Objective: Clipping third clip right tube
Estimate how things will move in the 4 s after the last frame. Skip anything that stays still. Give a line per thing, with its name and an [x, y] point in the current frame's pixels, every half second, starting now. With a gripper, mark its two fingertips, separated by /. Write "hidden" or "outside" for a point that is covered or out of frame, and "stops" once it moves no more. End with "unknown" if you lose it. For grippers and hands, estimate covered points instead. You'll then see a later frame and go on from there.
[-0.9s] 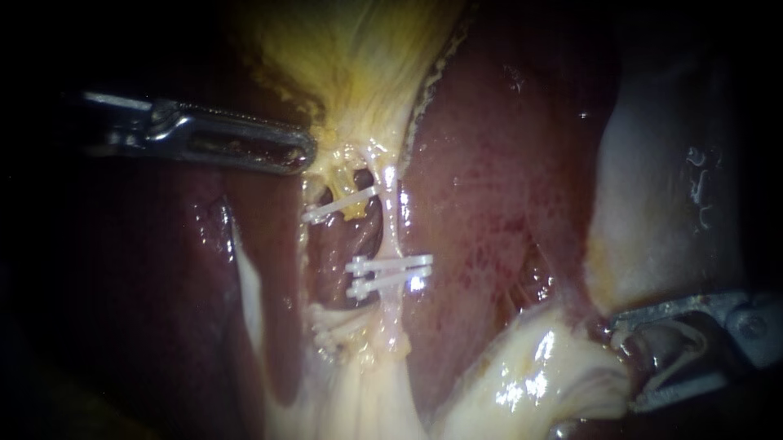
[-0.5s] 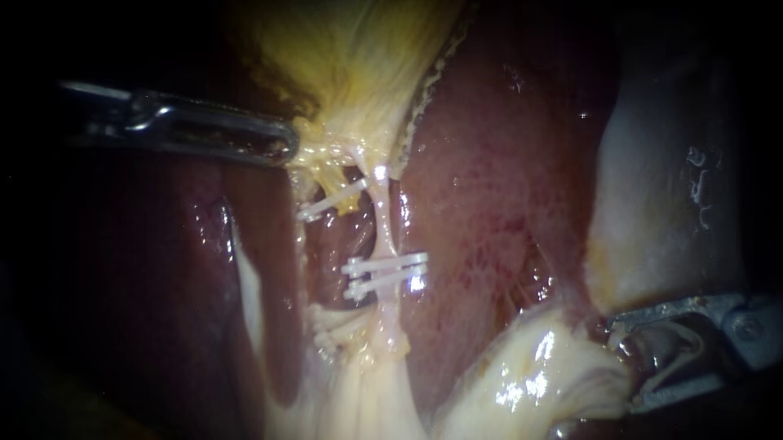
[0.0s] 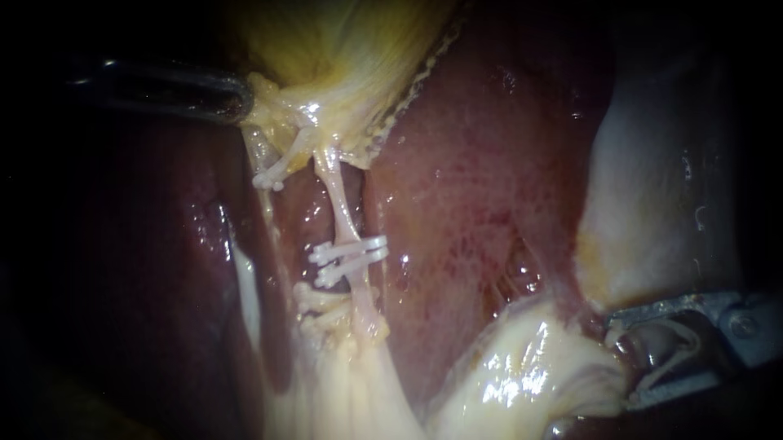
white surgical clip: [662, 352] [633, 334] [570, 298] [511, 257] [462, 229] [416, 214] [371, 199] [345, 191] [334, 196]
right gripper: [606, 317]/[628, 406] [582, 299]/[601, 389] [523, 262]/[532, 352] [470, 225]/[466, 309] [426, 205]/[413, 278] [382, 193]/[365, 256] [339, 181]/[318, 233] [298, 185]/[300, 220] [283, 189]/[292, 226]

